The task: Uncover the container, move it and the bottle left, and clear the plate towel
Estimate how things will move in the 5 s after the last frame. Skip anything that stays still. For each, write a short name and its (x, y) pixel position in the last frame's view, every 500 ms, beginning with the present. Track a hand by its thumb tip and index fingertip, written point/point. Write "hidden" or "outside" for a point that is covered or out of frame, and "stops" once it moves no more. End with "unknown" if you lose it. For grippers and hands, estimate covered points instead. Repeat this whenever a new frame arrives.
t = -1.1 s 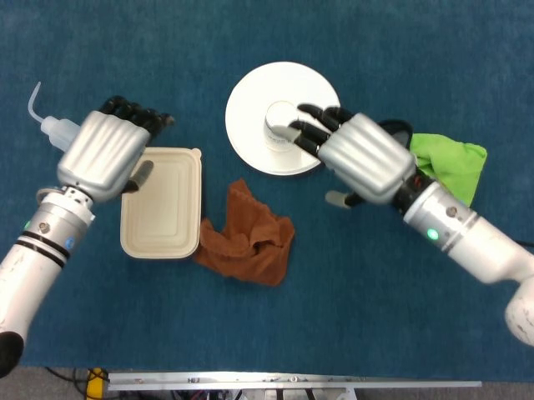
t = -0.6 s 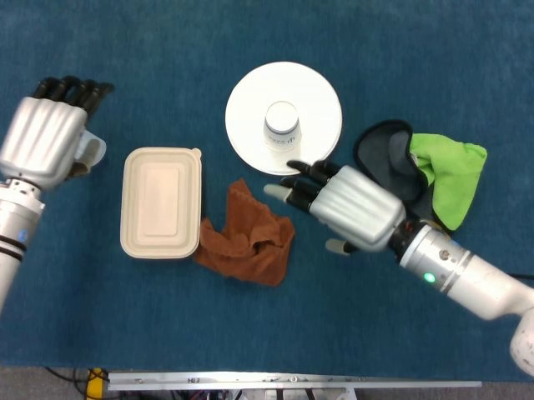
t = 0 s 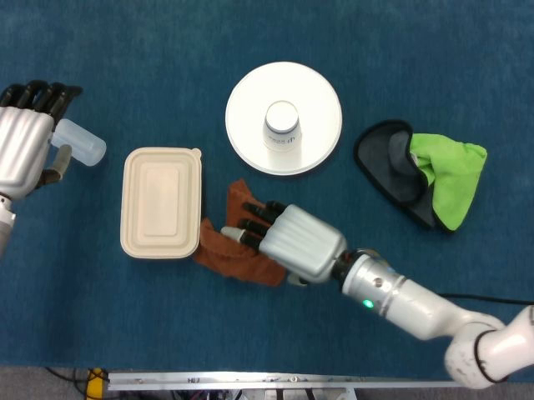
brown cloth: (246, 238) (244, 238) (254, 233) (334, 224) (387, 256) (404, 288) (395, 280) stops
green and dark grey towel: (422, 171) (422, 171) (422, 171) (422, 171) (422, 171) (422, 171) (422, 171) (422, 171) (419, 175) (412, 196) (406, 258)
left robot hand: (66, 148)/(81, 90) (64, 156)/(78, 98) (63, 161)/(78, 103) (62, 160)/(76, 102) (66, 161)/(80, 101) (76, 163)/(90, 103) (79, 163)/(94, 103) (79, 167)/(95, 107) (78, 169)/(94, 110) stops
right robot hand: (290, 279)/(224, 230) (265, 268)/(229, 243) (288, 254)/(255, 223) (363, 232)/(345, 206) (419, 264)/(402, 237) (443, 286)/(417, 254) (453, 245)/(405, 184) (468, 208)/(421, 137) (465, 202)/(426, 141) (451, 220)/(423, 181) (459, 277)/(419, 244)

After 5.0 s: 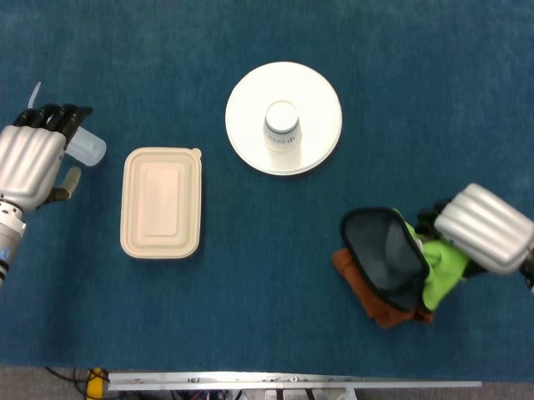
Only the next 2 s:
green and dark grey towel: (406, 258) (416, 278) (422, 279) stops
left robot hand: (75, 169)/(91, 110) (84, 171)/(101, 111) (83, 165)/(98, 105) (62, 159)/(71, 94) (42, 168)/(39, 101)
right robot hand: (459, 277)/(419, 244) (463, 301)/(418, 260) (461, 260)/(402, 197) (507, 198)/(486, 119) outside

